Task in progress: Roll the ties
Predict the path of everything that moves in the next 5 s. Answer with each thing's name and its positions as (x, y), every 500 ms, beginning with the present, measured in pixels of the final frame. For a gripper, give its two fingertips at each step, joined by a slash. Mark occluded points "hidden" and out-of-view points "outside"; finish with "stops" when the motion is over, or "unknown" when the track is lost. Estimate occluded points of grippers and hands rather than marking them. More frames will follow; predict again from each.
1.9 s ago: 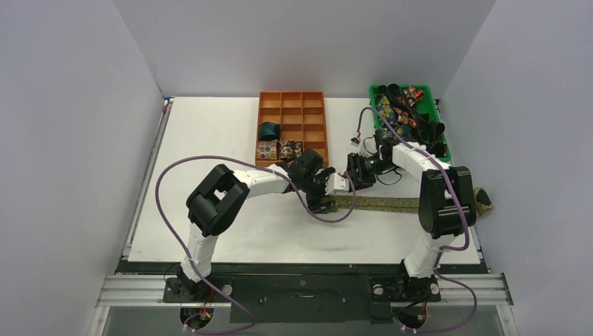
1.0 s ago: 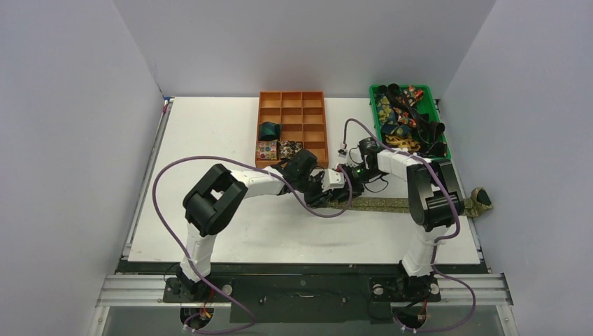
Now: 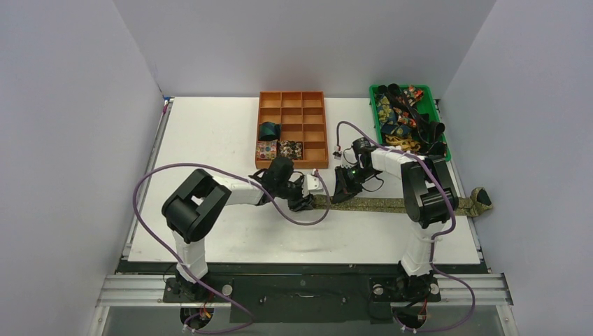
robot's left gripper: (313, 200)/(314, 208) (336, 197)/(336, 207) (331, 199)/(332, 206) (331, 201)/(331, 207) (330, 202)/(330, 208) (324, 199)/(325, 220) (338, 193)/(338, 215) (333, 201)/(331, 220) (335, 198)/(333, 218) (332, 207)/(329, 222) (328, 209)/(325, 222)

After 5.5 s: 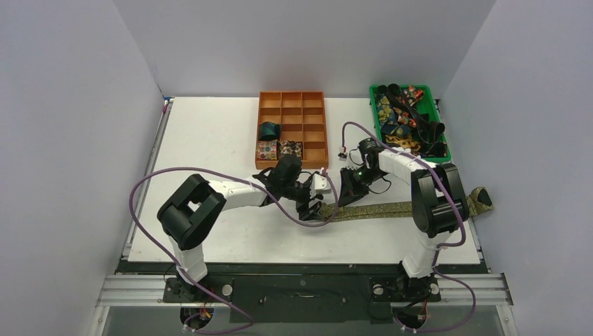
robot's left gripper: (324, 199)/(324, 218) (323, 204)/(321, 225) (313, 203)/(323, 221) (324, 203)/(333, 221) (326, 210)/(327, 217) (324, 203)/(328, 226) (333, 208)/(334, 223) (332, 210)/(331, 221) (329, 204)/(331, 226) (322, 200)/(325, 219) (336, 204)/(337, 214)

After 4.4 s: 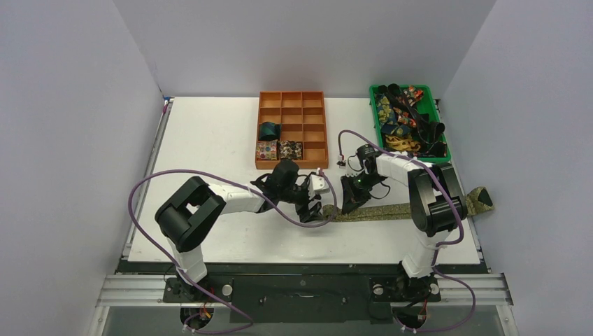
robot's left gripper: (321, 199)/(324, 218) (333, 205)/(334, 215) (330, 202)/(333, 220) (327, 209)/(328, 218) (338, 208)/(340, 217) (322, 200)/(325, 217) (331, 207)/(332, 216) (337, 209)/(339, 217) (336, 209)/(337, 216) (335, 209)/(336, 216) (331, 201)/(333, 220)

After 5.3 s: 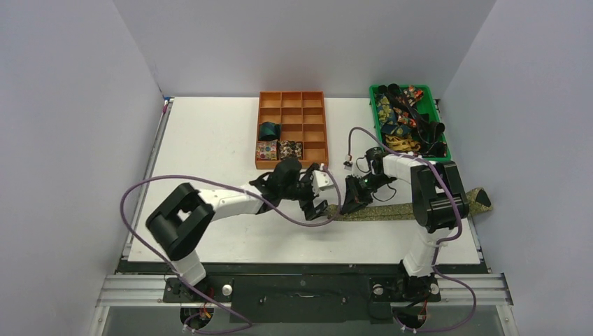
olive patterned tie: (410, 212) (401, 210) (397, 209) (397, 209) (398, 209) (398, 209) stops
robot's left gripper: (323, 188)/(329, 213) (314, 189)/(323, 214) (326, 198)/(329, 220) (327, 209)/(327, 216) (322, 205)/(323, 221) (322, 204)/(324, 221) (338, 206)/(339, 214) (338, 209)/(338, 215) (338, 208)/(338, 214) (336, 205)/(337, 220) (334, 196)/(337, 219)
robot's right gripper: (342, 213)/(343, 213) (330, 211)/(331, 211) (329, 211)/(330, 211) (331, 208)/(332, 208) (335, 212)/(336, 212) (336, 213)/(337, 213) (337, 213)/(338, 213) (339, 211)/(341, 211) (337, 204)/(344, 204) (342, 208)/(343, 209) (345, 210)/(346, 210)

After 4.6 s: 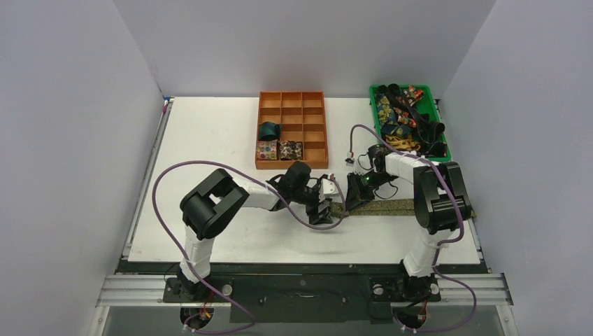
robot's left gripper: (332, 200)/(333, 222) (339, 197)/(342, 220) (341, 208)/(341, 212) (326, 202)/(327, 221) (328, 207)/(329, 217) (336, 203)/(339, 218) (328, 207)/(328, 213) (322, 203)/(324, 221) (328, 206)/(331, 218) (333, 209)/(334, 214) (331, 207)/(332, 213)
robot's right gripper: (345, 210)/(346, 210) (345, 210)/(346, 210) (344, 205)/(345, 205) (341, 210)/(342, 210) (340, 210)/(342, 210) (340, 210)/(341, 210) (333, 206)/(336, 206) (334, 209)/(335, 209) (334, 209)/(335, 209) (336, 210)/(337, 210) (343, 203)/(351, 204)

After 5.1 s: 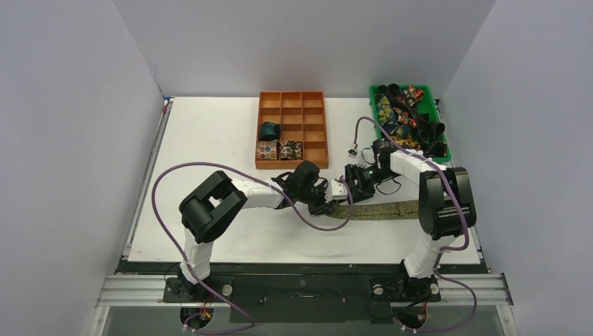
olive patterned tie: (397, 211) (397, 211) (396, 213) (393, 211) (389, 207) stops
robot's left gripper: (331, 207)/(331, 213) (330, 206)/(331, 215) (322, 201)/(326, 225) (334, 203)/(338, 223) (328, 204)/(330, 213) (316, 200)/(319, 219) (333, 207)/(334, 213) (326, 207)/(327, 214) (327, 207)/(328, 214) (316, 203)/(320, 222) (335, 202)/(339, 220)
robot's right gripper: (340, 202)/(347, 203) (338, 207)/(339, 207) (344, 216)/(345, 216) (338, 211)/(339, 211) (335, 209)/(336, 209) (337, 211)/(338, 212) (337, 211)/(338, 212) (332, 198)/(340, 198) (326, 206)/(327, 206) (344, 210)/(346, 210) (345, 209)/(346, 209)

